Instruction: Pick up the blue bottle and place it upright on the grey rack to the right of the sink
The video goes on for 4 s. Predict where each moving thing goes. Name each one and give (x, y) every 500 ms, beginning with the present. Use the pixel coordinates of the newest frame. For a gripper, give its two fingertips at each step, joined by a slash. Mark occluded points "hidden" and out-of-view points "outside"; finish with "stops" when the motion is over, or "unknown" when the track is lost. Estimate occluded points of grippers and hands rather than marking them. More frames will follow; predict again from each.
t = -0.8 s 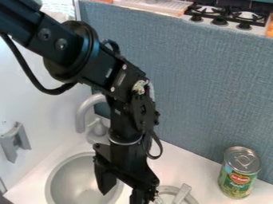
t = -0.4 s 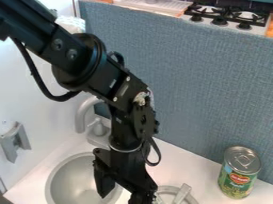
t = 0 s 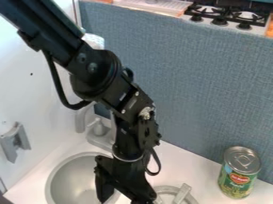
blue bottle: hidden hidden hidden (124, 201) (157, 192) (170, 193) (173, 195) stops
black robot gripper: (103, 201)/(133, 202) (103, 202)/(133, 202) (108, 202)/(127, 202) (115, 202)/(128, 202) (142, 182)/(156, 191) (158, 185)/(172, 193) (163, 188)/(176, 196) (162, 187)/(181, 199) (157, 175)/(185, 192)

